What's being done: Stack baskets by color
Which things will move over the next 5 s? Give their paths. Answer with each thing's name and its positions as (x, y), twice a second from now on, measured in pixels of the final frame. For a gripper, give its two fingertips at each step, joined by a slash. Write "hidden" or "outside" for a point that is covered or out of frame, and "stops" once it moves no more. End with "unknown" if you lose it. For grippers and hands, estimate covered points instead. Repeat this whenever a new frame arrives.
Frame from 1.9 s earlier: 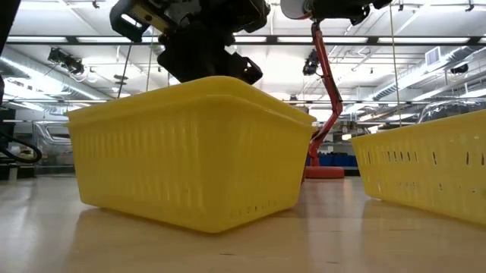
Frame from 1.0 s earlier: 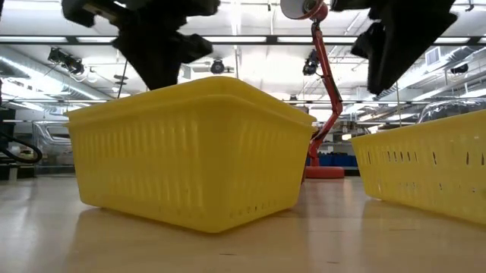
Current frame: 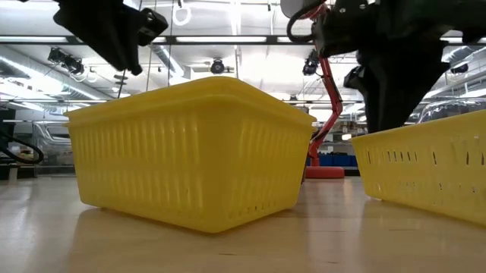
nested pair of yellow baskets: (191, 152) (191, 152) (191, 152) (191, 152) (191, 152) (191, 152) (212, 153) (251, 155) (263, 156) stops
yellow plastic basket: (434, 168) (434, 168) (419, 119) (375, 62) (259, 11) (231, 35) (249, 68) (263, 90) (263, 128) (263, 135) (263, 135)
robot's left gripper: (137, 72)/(127, 70) (136, 73)/(127, 70) (129, 72)/(118, 70) (126, 48)/(109, 43) (113, 48)/(97, 43) outside outside outside outside (123, 39)/(115, 32) (125, 85)/(121, 83)
robot's right gripper: (385, 139)/(375, 141) (384, 158)/(372, 159) (382, 154)/(381, 155) (310, 41)/(309, 42) outside outside (209, 25)/(208, 26) (218, 23)/(210, 27) (221, 49)/(208, 57) (283, 66)/(273, 72) (358, 64)/(347, 70)

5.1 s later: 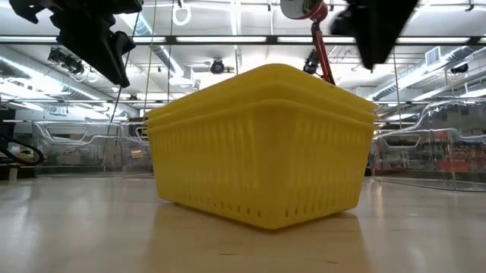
clear plastic basket: (437, 148) (437, 148) (437, 148) (437, 146) (421, 89) (312, 62) (219, 46) (197, 58) (194, 74) (190, 90) (187, 104)
robot's left gripper: (126, 84)/(122, 82) (129, 83)/(125, 81) (127, 84)/(121, 82) (127, 80)/(120, 78) (125, 83)/(120, 80) (119, 26)/(113, 19) (123, 3)/outside outside outside (109, 23)/(108, 19) (110, 29)/(108, 26)
robot's right gripper: (380, 65)/(368, 72) (466, 78)/(452, 87) outside outside (453, 66)/(452, 67) (351, 23)/(351, 23) (223, 34)/(223, 34) (193, 47)/(193, 47) (175, 41)/(175, 41) (177, 81)/(177, 82) (189, 91)/(189, 91)

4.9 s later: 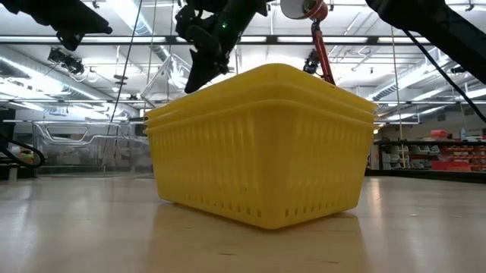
clear plastic basket: (187, 103) (190, 108) (188, 115) (188, 115) (188, 115) (188, 115) (188, 115) (188, 115) (190, 112) (198, 109) (200, 122)
clear plastic basket: (184, 149) (190, 149) (190, 149) (190, 149) (190, 149) (190, 149) (190, 149) (190, 149) (189, 149) (193, 149) (197, 149)
robot's left gripper: (110, 29)/(108, 26) (110, 29)/(108, 26) (116, 42)/(115, 39) (149, 44)/(150, 41) (172, 68)/(173, 65) (191, 79)/(191, 76) (194, 101)/(192, 100) (187, 108)/(186, 108) (193, 98)/(193, 98) (201, 87)/(201, 87) (204, 99)/(204, 99)
robot's right gripper: (188, 91)/(188, 91) (192, 94)/(194, 94) (192, 63)/(195, 66) (239, 42)/(241, 48) (251, 59)/(251, 62) (263, 42)/(264, 47) (282, 63)/(284, 68) (298, 70)/(298, 76) (300, 65)/(301, 70) (300, 65)/(301, 71) (302, 60)/(302, 66)

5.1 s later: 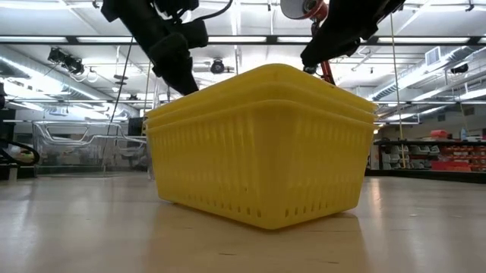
clear plastic basket: (200, 123) (199, 130) (197, 135) (197, 135) (197, 135) (197, 135) (197, 135) (197, 135) (197, 135) (193, 135) (184, 135)
clear plastic basket: (197, 149) (197, 149) (197, 149) (197, 149) (197, 149) (197, 149) (197, 149) (197, 149) (197, 149) (193, 149) (184, 149)
clear plastic basket: (91, 149) (91, 149) (91, 149) (91, 149) (91, 149) (92, 148) (96, 133) (111, 83) (153, 63) (174, 73) (176, 88)
robot's left gripper: (202, 102)/(202, 102) (175, 82)/(174, 80) (114, 105)/(113, 105) (89, 118)/(84, 121) (81, 135)/(74, 137) (77, 148)/(73, 150) (84, 135)/(84, 135) (118, 85)/(118, 85) (156, 47)/(156, 47) (188, 60)/(188, 60) (180, 81)/(180, 81)
robot's right gripper: (302, 60)/(302, 66) (301, 59)/(302, 65) (296, 54)/(296, 61) (295, 53)/(296, 60) (298, 50)/(298, 57) (297, 50)/(297, 57) (298, 50)/(297, 57) (297, 49)/(297, 56) (295, 49)/(295, 56) (294, 49)/(294, 55) (298, 44)/(297, 52)

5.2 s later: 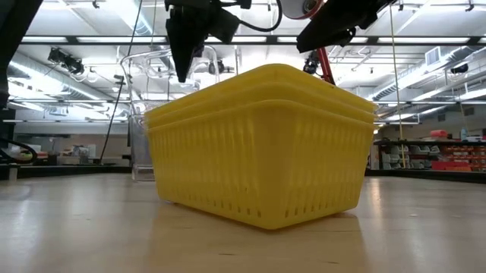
clear plastic basket: (175, 89) (178, 113) (179, 123) stops
robot's left gripper: (178, 80)/(178, 79) (195, 74)/(193, 70) (207, 55)/(206, 50) (187, 33)/(184, 26) (160, 16)/(154, 6) (138, 31)/(131, 21) (125, 41)/(116, 31) (106, 25)/(93, 16) (74, 20)/(52, 7) stops
robot's right gripper: (299, 44)/(297, 51) (304, 61)/(301, 65) (335, 70)/(333, 75) (347, 34)/(342, 44) (372, 9)/(362, 22) (380, 26)/(371, 38) stops

